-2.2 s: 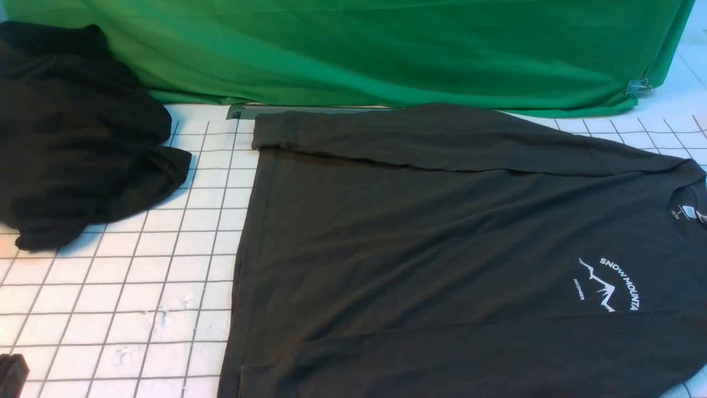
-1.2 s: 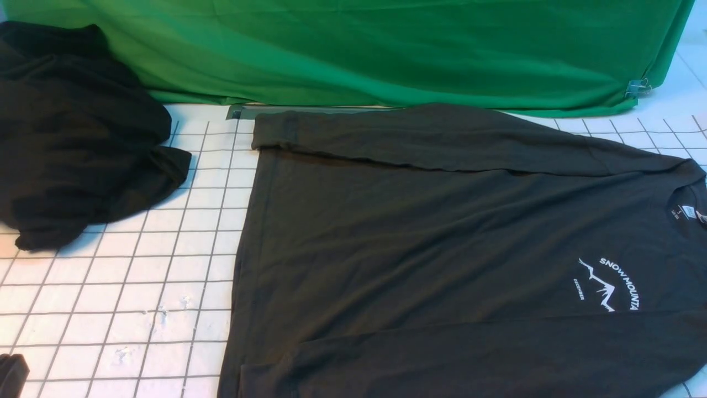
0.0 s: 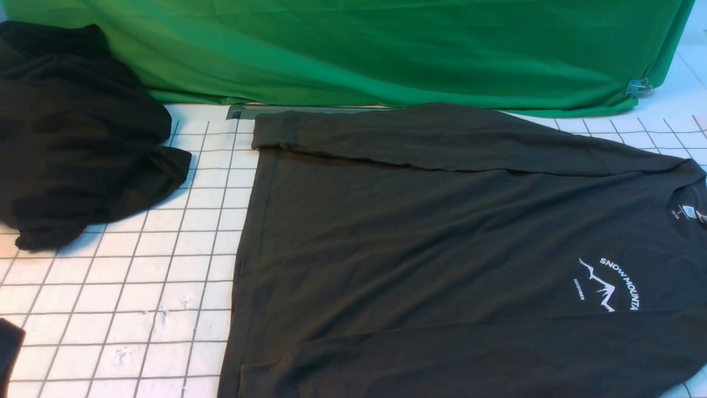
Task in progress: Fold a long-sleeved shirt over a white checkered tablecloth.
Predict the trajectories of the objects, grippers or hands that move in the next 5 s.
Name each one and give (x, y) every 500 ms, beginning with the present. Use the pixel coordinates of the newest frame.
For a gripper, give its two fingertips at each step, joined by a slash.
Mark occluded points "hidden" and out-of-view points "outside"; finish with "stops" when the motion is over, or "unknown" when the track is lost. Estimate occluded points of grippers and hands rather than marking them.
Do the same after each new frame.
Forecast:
dark long-sleeved shirt: (470, 271) (470, 271) (470, 271) (470, 271) (470, 271) (470, 271) (470, 271) (469, 270) (467, 267) (463, 263) (460, 259)
robot's left gripper: (7, 331)/(9, 330) (10, 326)/(9, 324) outside (26, 249)/(28, 247) outside (246, 381)/(273, 382) (243, 378)/(274, 380) (263, 370)/(266, 370) (282, 251)/(285, 251) (268, 182)/(270, 182) (264, 208)/(270, 207)

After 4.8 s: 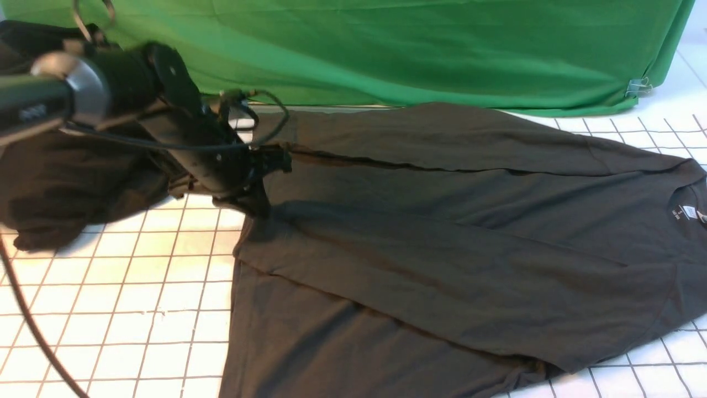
robot's left gripper: (264, 212)/(266, 211) (255, 162)/(277, 156) (259, 152)/(278, 132) (256, 147)/(271, 125) (265, 128)/(266, 127) (276, 18)/(276, 17) (252, 235)/(253, 234) (237, 303)/(247, 301) (171, 334)/(216, 331) outside outside

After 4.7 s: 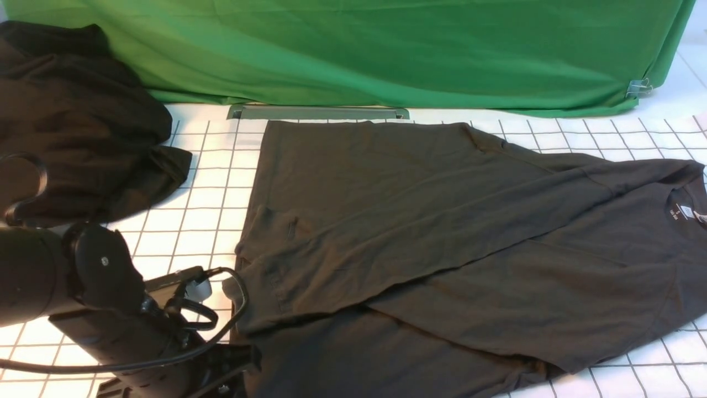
dark long-sleeved shirt: (460, 265) (460, 265) (460, 265) (460, 265) (460, 265) (460, 264) (460, 262) (461, 263) (463, 274) (465, 286) (464, 287)
robot's left gripper: outside outside outside outside outside (210, 372)/(211, 372) (207, 373)/(208, 372) (206, 372)/(208, 372) (205, 384)/(206, 384) (193, 393)/(194, 393) outside
robot's right gripper: outside outside outside outside outside outside/(661, 391) (583, 390)/(625, 353) (576, 376)/(605, 340) (583, 358)/(585, 355) (630, 397)/(631, 396) outside

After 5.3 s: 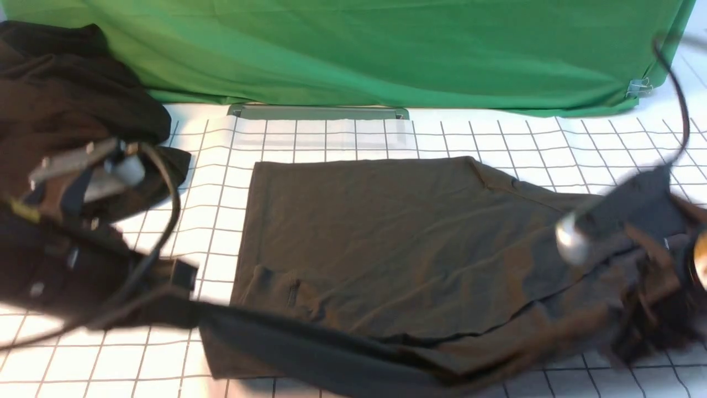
dark long-sleeved shirt: (462, 276) (454, 263) (455, 258) (455, 254) (455, 254) (455, 254) (455, 250) (453, 231) (451, 216) stops
robot's left gripper: (187, 319)/(188, 319) (228, 234)/(229, 233) (250, 170)/(251, 170) (240, 192)/(241, 192) (240, 192)/(241, 191) (240, 191)/(241, 190) (240, 190)/(241, 190) (243, 138)/(244, 138) (241, 134)/(242, 133) (253, 155)/(254, 155) (235, 166)/(251, 154)
robot's right gripper: (630, 324)/(631, 323) (569, 225)/(570, 224) (560, 164)/(562, 163) (521, 199)/(535, 194) (510, 243)/(530, 236) (505, 241)/(513, 238) (515, 215)/(516, 214) (516, 154)/(518, 154) (511, 125)/(512, 125) (500, 129)/(501, 129) (528, 125)/(553, 123)

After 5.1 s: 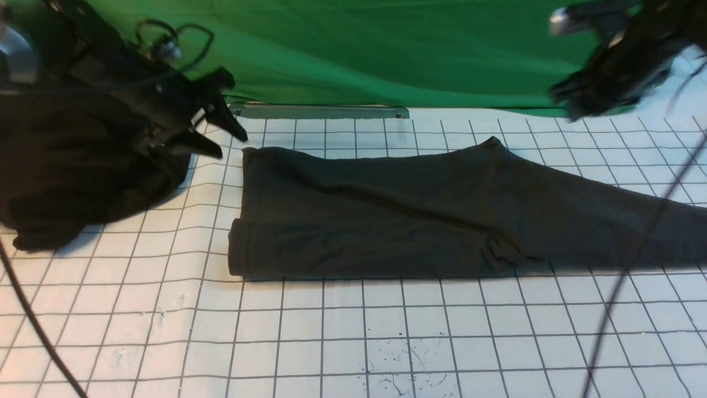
dark long-sleeved shirt: (452, 218) (454, 218) (458, 217) (464, 216) (474, 216) (475, 218) (475, 218) (475, 218) (510, 222) (512, 217) (495, 206)
robot's left gripper: (223, 152)/(243, 136) (207, 121)/(230, 106) (205, 116)/(228, 102) (205, 115)/(227, 102) (199, 116)/(222, 104) (198, 116)/(221, 104) (199, 119)/(222, 107) (202, 128)/(224, 116) (296, 177)/(296, 177) (322, 272)/(322, 272) (294, 233)/(294, 233)
robot's right gripper: (572, 114)/(594, 110) outside outside outside outside outside outside outside outside outside (642, 86)/(644, 86)

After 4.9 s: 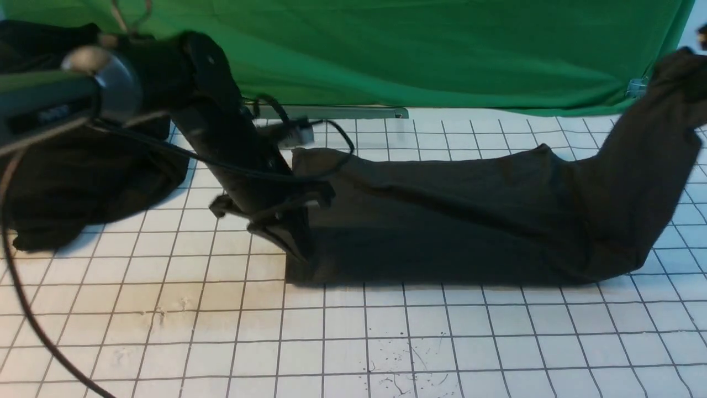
dark long-sleeved shirt: (514, 207) (421, 205) (397, 221) (397, 221) (397, 221) (397, 221) (411, 226) (440, 238) (446, 240) stops
robot's left gripper: (306, 253)/(306, 253) (219, 170)/(219, 170) (220, 168)/(220, 168) (233, 169)/(234, 169) (239, 178)/(255, 174) (232, 177)/(260, 169) (227, 181)/(256, 174) (235, 191)/(264, 182) (322, 268)/(353, 265) (353, 306)/(366, 306) (339, 295)/(370, 293)
robot's right gripper: (683, 91)/(686, 91) (405, 64)/(407, 64) (281, 177)/(311, 176) (448, 153)/(483, 147) (484, 248)/(524, 230) (496, 269)/(530, 253) (532, 255)/(535, 254) (570, 291)/(574, 290) (562, 294)/(581, 291) stops

